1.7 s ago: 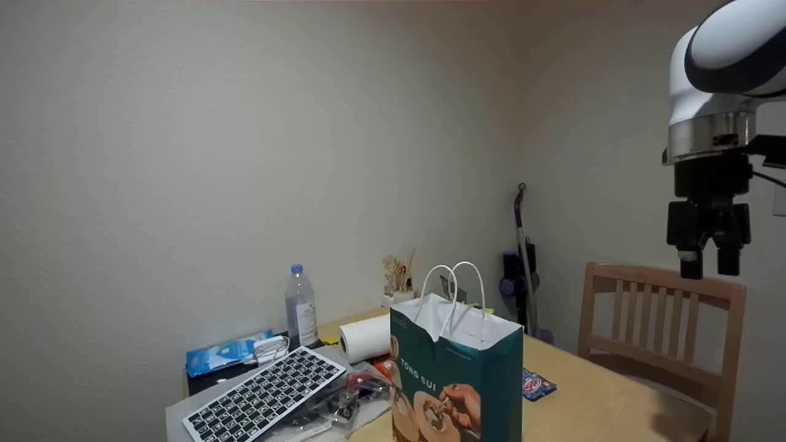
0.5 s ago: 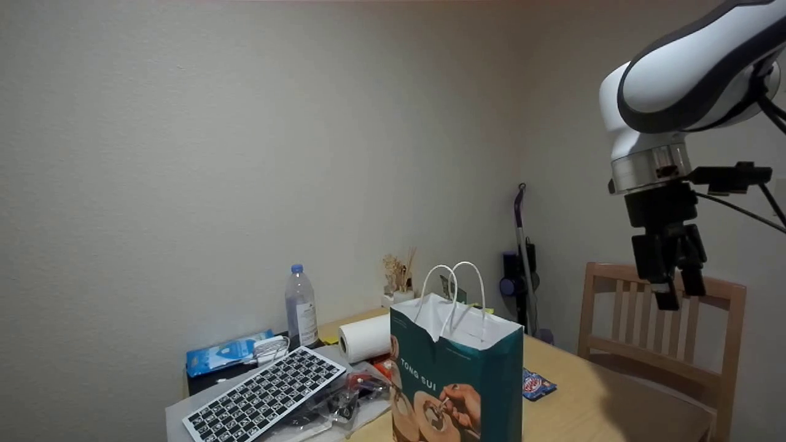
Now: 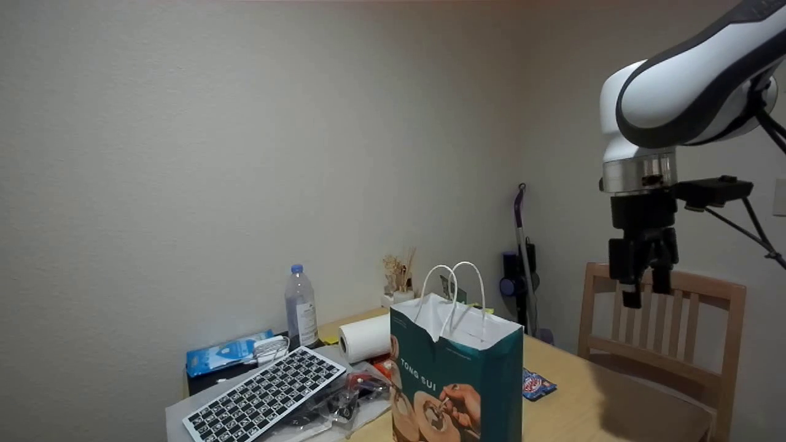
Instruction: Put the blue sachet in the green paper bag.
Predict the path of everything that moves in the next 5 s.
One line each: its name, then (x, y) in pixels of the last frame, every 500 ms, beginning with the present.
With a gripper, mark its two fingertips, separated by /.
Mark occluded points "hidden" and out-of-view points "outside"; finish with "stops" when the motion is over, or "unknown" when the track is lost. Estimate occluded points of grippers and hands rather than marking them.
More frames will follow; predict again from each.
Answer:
gripper: (662, 294)/(634, 307) (640, 303)/(612, 318) (636, 318)/(610, 337) (616, 328)/(594, 349) (606, 329)/(585, 351) (595, 324)/(578, 349) (575, 329)/(553, 349) (563, 331)/(542, 350) (555, 333)/(535, 351) (549, 340)/(531, 359) (541, 343)/(521, 361)

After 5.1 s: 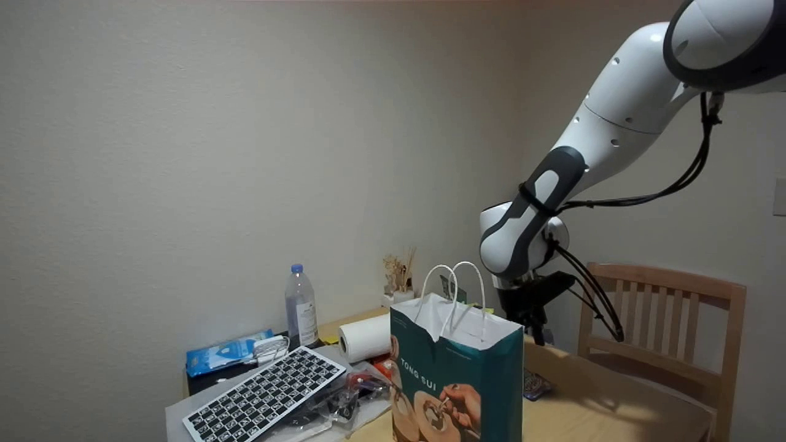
blue sachet: (532, 383) (532, 383) (532, 383) (532, 383) (532, 383) (531, 385) (528, 385) (521, 372) hidden hidden (470, 286)
gripper: (540, 345)/(519, 362) (539, 347)/(518, 364) (541, 363)/(520, 381) (540, 364)/(519, 382) (538, 371)/(518, 389) (537, 371)/(518, 389) (530, 375)/(520, 384) (521, 368)/(517, 372) (503, 334)/(501, 336) (503, 338)/(501, 340) (475, 297)/(472, 299)

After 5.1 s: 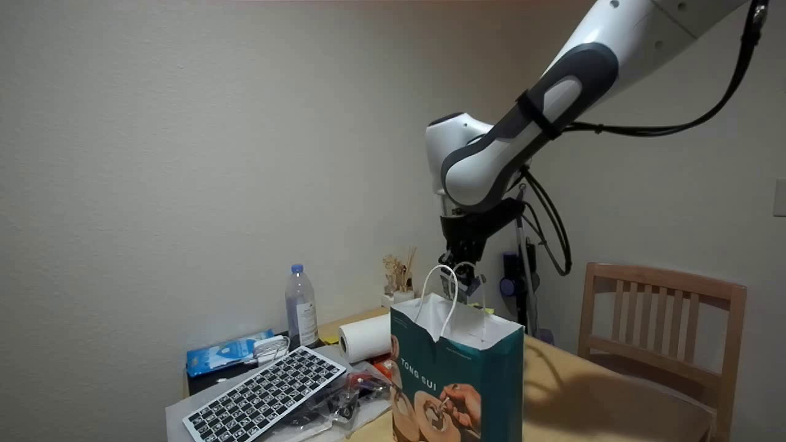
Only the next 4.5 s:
blue sachet: (470, 286) (476, 258) (473, 257) (456, 249) (447, 250) (448, 274) (445, 286) hidden hidden hidden
gripper: (470, 282)/(468, 284) (474, 254)/(471, 256) (468, 252)/(465, 254) (446, 241)/(442, 244) (440, 245)/(436, 248) (442, 269)/(438, 272) (450, 273)/(437, 283) (458, 262)/(427, 287) (444, 219)/(406, 246) (441, 202)/(403, 228)

